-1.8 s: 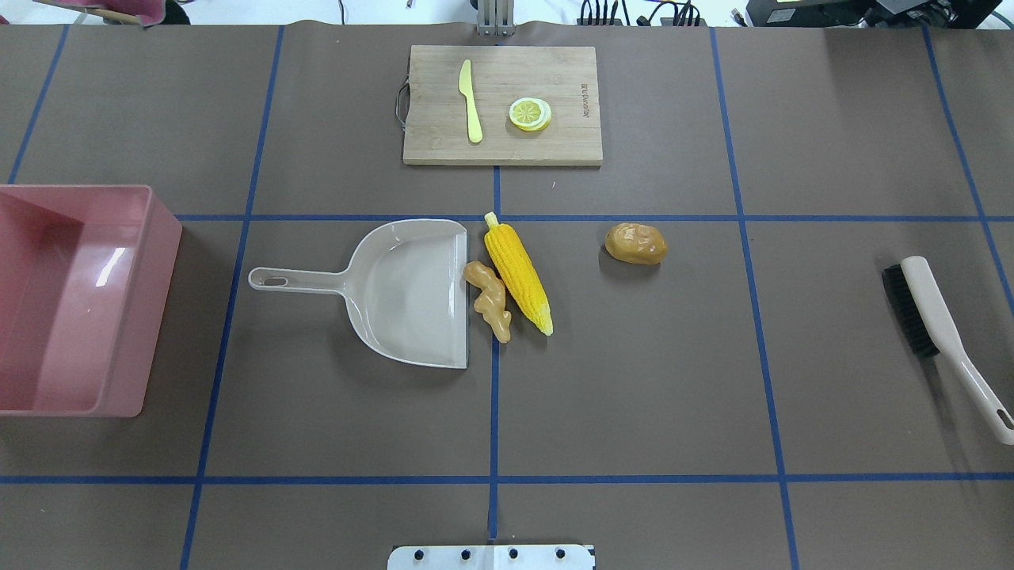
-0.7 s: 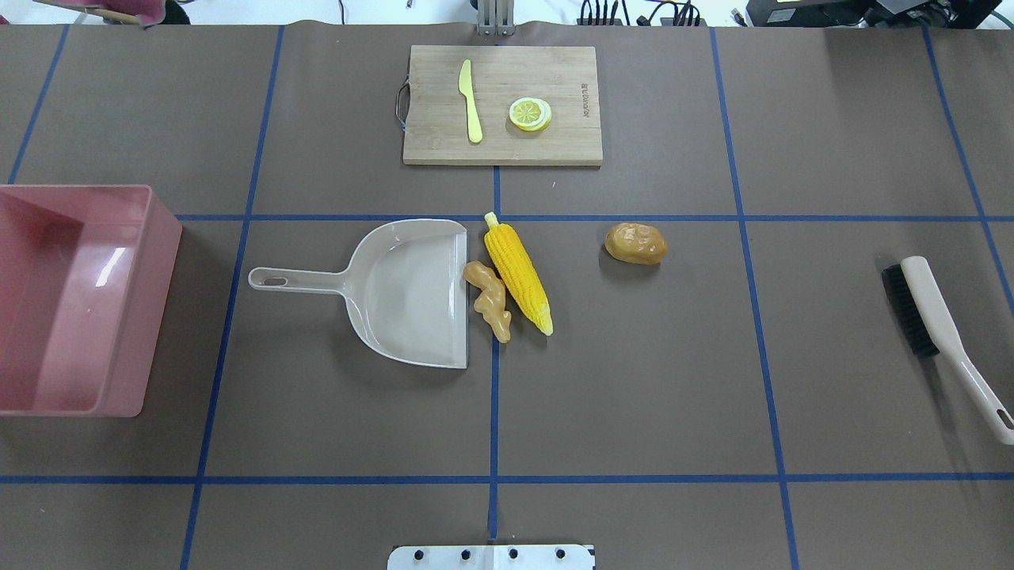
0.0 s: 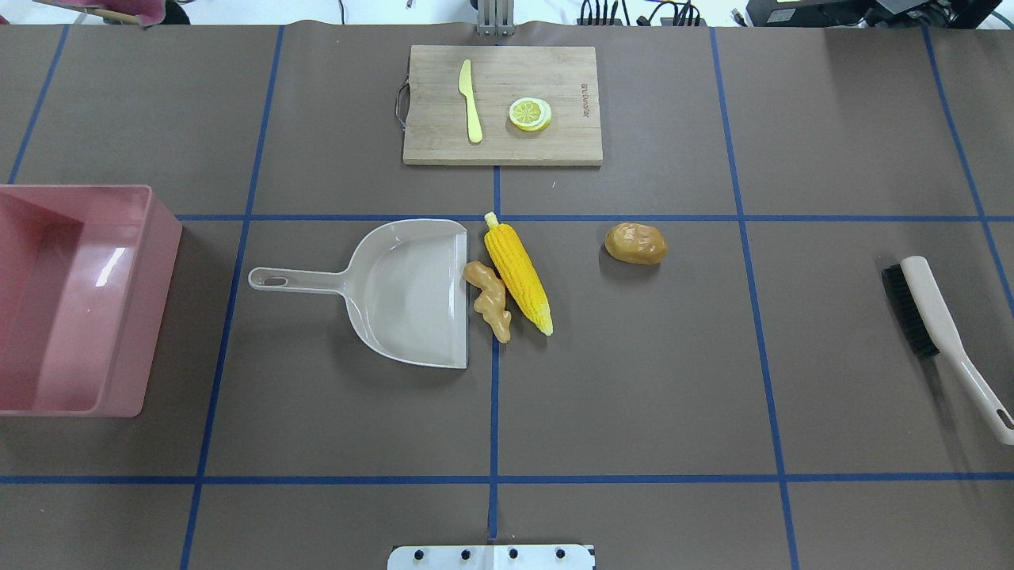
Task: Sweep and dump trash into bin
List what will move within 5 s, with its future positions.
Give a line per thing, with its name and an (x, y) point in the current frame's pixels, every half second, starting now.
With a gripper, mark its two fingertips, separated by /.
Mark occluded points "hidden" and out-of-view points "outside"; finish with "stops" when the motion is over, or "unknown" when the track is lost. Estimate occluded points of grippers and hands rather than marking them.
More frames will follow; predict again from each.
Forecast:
robot's left gripper: outside outside outside outside outside outside outside (124, 165)/(140, 225) (228, 206)/(228, 270) (245, 227)/(242, 288) (299, 234)/(295, 290)
robot's right gripper: outside outside outside outside (996, 289)/outside (991, 351)/outside (982, 375)/outside (956, 387)/(1009, 375) (951, 397)/(1004, 386) (945, 395)/(992, 386) (952, 393)/(969, 390)

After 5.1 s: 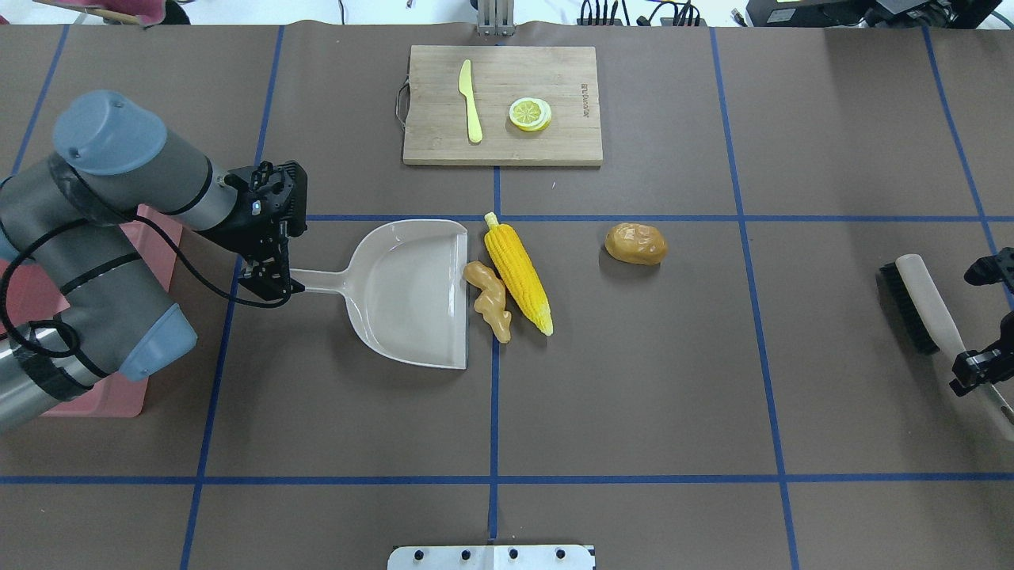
white brush with black bristles: (940, 332) (918, 291) (896, 249) (869, 218) (821, 223) (762, 223) (710, 247) (669, 266) (624, 271) (575, 282) (532, 301)
yellow corn cob: (518, 274) (518, 274) (518, 274) (518, 274) (518, 274) (518, 274) (518, 274) (518, 274) (518, 274) (513, 276) (469, 291)
tan ginger root: (490, 301) (490, 301) (490, 301) (490, 301) (490, 301) (490, 301) (490, 301) (490, 301) (490, 301) (485, 303) (439, 321)
brown potato: (635, 244) (635, 244) (635, 244) (635, 244) (635, 244) (635, 244) (633, 244) (619, 246) (585, 251) (539, 255) (497, 272)
robot's left gripper: (310, 233)/(306, 289) (333, 239)/(331, 294) (329, 244)/(325, 300) (314, 256)/(309, 311) (306, 265)/(300, 317) stops
robot's right gripper: (951, 391)/(965, 388) (951, 359)/(966, 356) (923, 311)/(939, 308) (884, 278)/(901, 271) (836, 285)/(852, 277) (771, 275)/(788, 269) (722, 298)/(738, 292) (681, 324)/(697, 319) (633, 328)/(649, 324) (581, 338)/(597, 335) (534, 359)/(551, 357)

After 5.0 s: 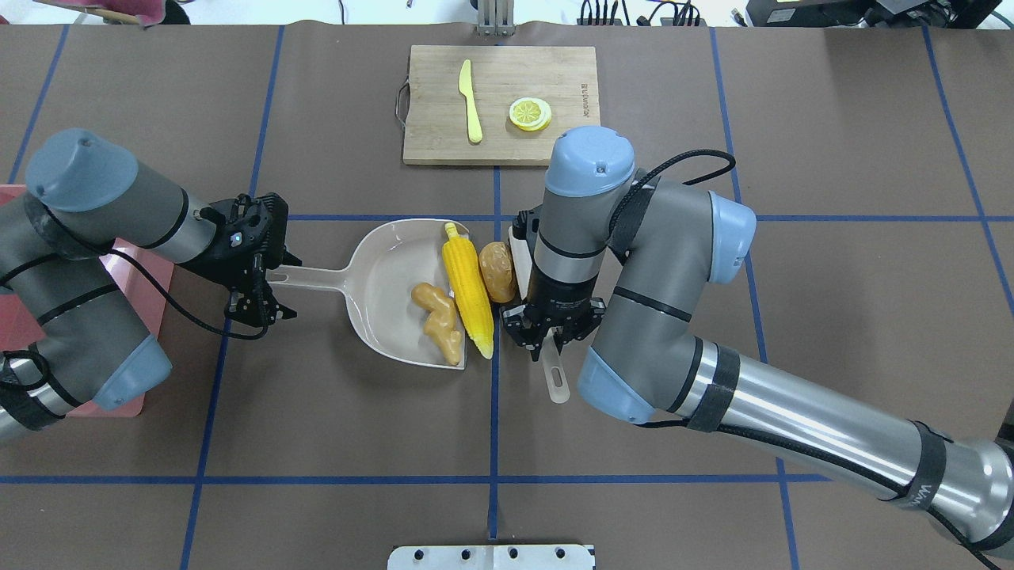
white dustpan: (390, 293) (390, 294) (390, 295) (390, 295) (390, 294) (396, 290) (360, 247) (184, 191) (19, 175) (1, 241) (0, 288)
white brush with black bristles: (532, 301) (488, 308) (460, 297) (462, 255) (520, 149) (705, 8) (822, 82) (900, 209) (894, 271) (867, 299) (849, 302)
yellow corn cob: (469, 291) (433, 303) (426, 307) (425, 307) (425, 307) (433, 304) (399, 261) (227, 201) (57, 179) (7, 245) (0, 293)
tan ginger root: (439, 321) (412, 333) (408, 335) (407, 336) (408, 335) (414, 332) (385, 294) (222, 243) (57, 218) (7, 280) (0, 326)
brown potato: (497, 272) (453, 275) (427, 267) (430, 263) (432, 264) (439, 260) (398, 215) (221, 160) (39, 142) (4, 213) hidden
robot's left gripper: (304, 267)/(298, 316) (306, 285)/(304, 301) (305, 292)/(305, 294) (305, 292)/(305, 294) (306, 292)/(306, 293) (311, 289)/(311, 290) (283, 266)/(283, 267) (77, 236)/(78, 237) outside outside outside
robot's right gripper: (534, 359)/(551, 357) (489, 363)/(506, 362) (450, 356)/(468, 356) (443, 322)/(460, 323) (497, 213)/(514, 217) (684, 86)/(701, 90) (811, 152)/(828, 152) (893, 274)/(909, 276) (892, 331)/(908, 332) (869, 360)/(885, 360) (847, 366)/(863, 365)

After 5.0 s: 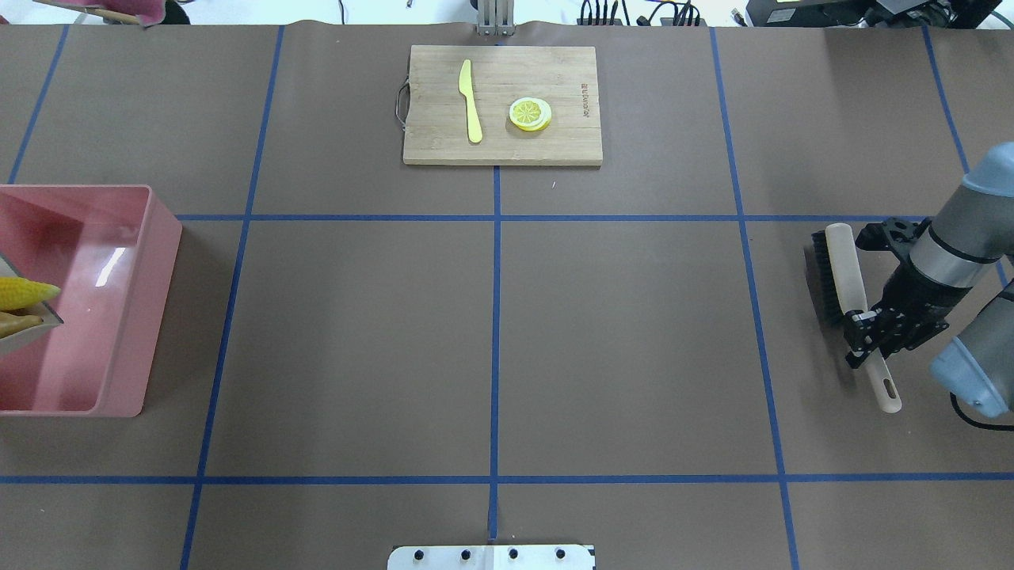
white dustpan: (0, 288) (0, 300) (0, 296) (0, 286) (0, 261) (48, 263) (230, 286) (376, 293) (392, 300) (401, 307) (399, 319)
yellow corn cob: (0, 293) (0, 304) (25, 285) (80, 255) (84, 252) hidden (84, 252) stops
tan ginger root: (0, 326) (0, 336) (38, 322) (73, 332) (74, 335) hidden (74, 334) hidden hidden hidden hidden
brown potato: hidden hidden (71, 261) (119, 241) (121, 234) hidden (120, 233) (120, 233) (120, 233) (120, 233) hidden
robot's left gripper: outside outside outside outside outside outside (131, 267)/(131, 269) (283, 271)/(283, 272) (302, 285)/(302, 286) (316, 297)/(316, 301) (323, 275)/(313, 327)
robot's right gripper: (847, 366)/(863, 365) (830, 361)/(876, 359) (852, 308)/(905, 308) (943, 212)/(1005, 212) outside outside outside outside outside outside outside

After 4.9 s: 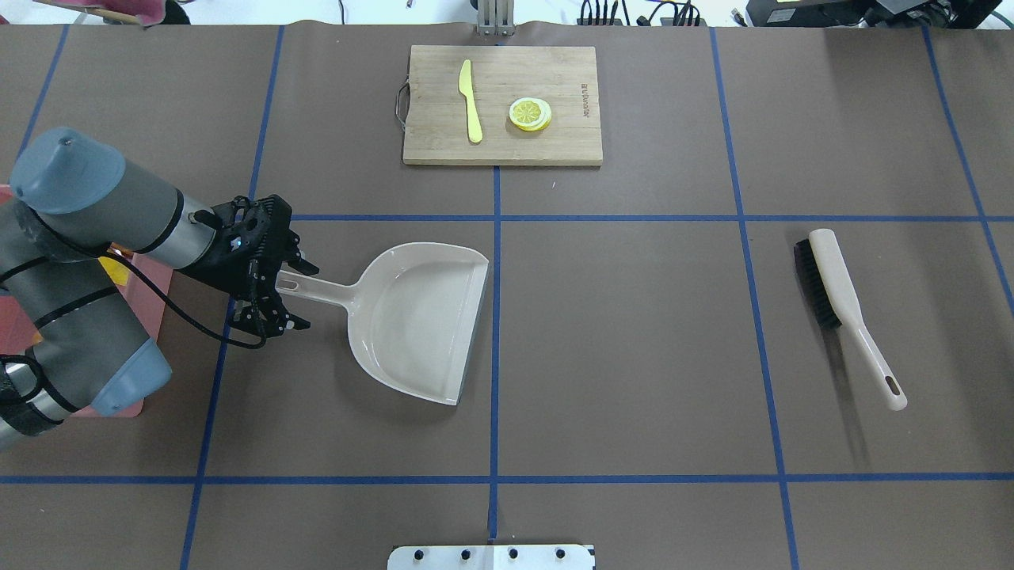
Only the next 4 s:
robot's left gripper: (322, 284)/(315, 320) (318, 254)/(315, 314) (185, 187)/(220, 230) outside outside outside outside outside outside

